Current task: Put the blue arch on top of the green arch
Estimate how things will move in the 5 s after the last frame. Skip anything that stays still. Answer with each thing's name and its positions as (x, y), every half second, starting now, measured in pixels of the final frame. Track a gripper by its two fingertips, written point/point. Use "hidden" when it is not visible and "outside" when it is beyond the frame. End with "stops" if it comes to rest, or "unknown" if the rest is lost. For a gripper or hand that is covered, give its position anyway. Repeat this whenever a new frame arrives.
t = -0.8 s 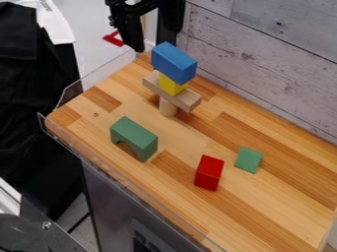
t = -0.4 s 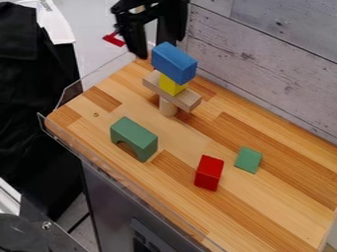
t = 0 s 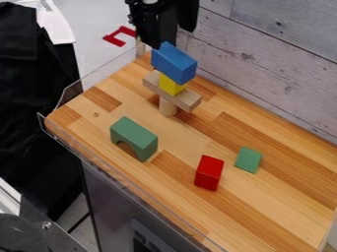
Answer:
blue rectangular block: (174, 63) (174, 63) (174, 63) (175, 62) (176, 60) (167, 65) (154, 87) (144, 105) (141, 109) (138, 118) (136, 126)
black robot gripper: (155, 47)/(190, 31) (159, 53)/(192, 39) (159, 59)/(190, 47) (163, 62)/(187, 50) (165, 61)/(185, 51) (155, 67)/(176, 56) (142, 88)/(162, 76) (132, 108)/(153, 94) (129, 113)/(150, 98) (126, 122)/(147, 106) (122, 129)/(146, 112)

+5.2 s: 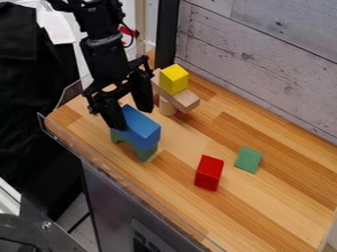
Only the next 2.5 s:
black robot gripper: (121, 130)/(147, 112) (120, 111)/(151, 90) (130, 57)/(166, 43) (138, 48)/(181, 43) (140, 51)/(184, 52) (146, 52)/(189, 60)

